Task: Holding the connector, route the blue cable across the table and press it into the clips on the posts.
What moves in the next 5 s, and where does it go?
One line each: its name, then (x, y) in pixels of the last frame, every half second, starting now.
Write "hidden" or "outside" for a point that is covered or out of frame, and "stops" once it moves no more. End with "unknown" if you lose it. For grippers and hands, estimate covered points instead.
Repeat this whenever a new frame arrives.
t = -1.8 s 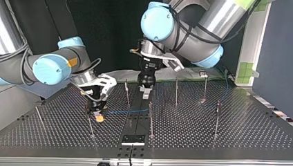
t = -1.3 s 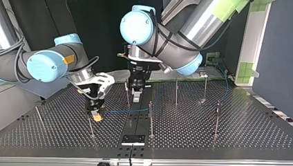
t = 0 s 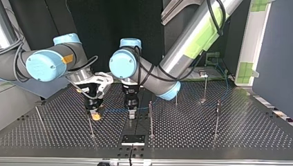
robot's left gripper: (132, 114) (133, 111) (135, 101) (137, 95) (140, 84) (139, 80) (137, 83) (137, 89) (138, 92) (140, 90) (138, 81)
robot's right gripper: (99, 113) (100, 112) (103, 105) (107, 94) (109, 84) (110, 75) (110, 76) (107, 80) (106, 82) stops

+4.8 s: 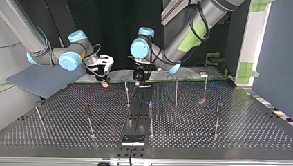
blue cable: (172, 82) (172, 82) (171, 82) (170, 83) (169, 84) (168, 85) (167, 86) stops
robot's left gripper: (138, 85) (138, 81) (138, 89) (137, 97) (138, 91) (134, 80) (119, 72) (116, 69) (114, 75) (112, 84) (111, 86)
robot's right gripper: (107, 82) (107, 81) (104, 83) (99, 87) (96, 86) (96, 85) (92, 85) stops

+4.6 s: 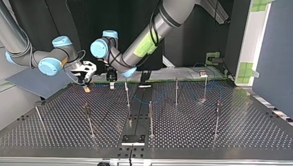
blue cable: (166, 87) (166, 87) (166, 87) (165, 89) (164, 91) (163, 93) (162, 94) stops
robot's left gripper: (112, 86) (111, 86) (110, 87) (108, 90) (106, 95) (102, 95) (100, 99) (99, 108) (104, 116) (105, 114) (106, 109)
robot's right gripper: (90, 87) (90, 87) (90, 87) (85, 93) (80, 97) (74, 102) (71, 107) (71, 107) (70, 110) (67, 112) (68, 111)

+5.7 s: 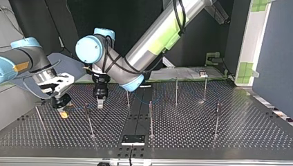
robot's left gripper: (100, 104) (100, 105) (92, 93) (84, 70) (94, 66) (107, 61) (124, 58) (143, 62) (150, 56) (155, 42) (157, 39)
robot's right gripper: (69, 111) (70, 111) (74, 110) (75, 110) (76, 110) stops

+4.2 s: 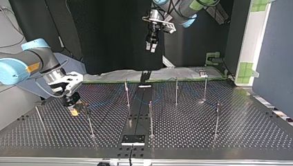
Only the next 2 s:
robot's left gripper: (151, 50) (157, 39) stops

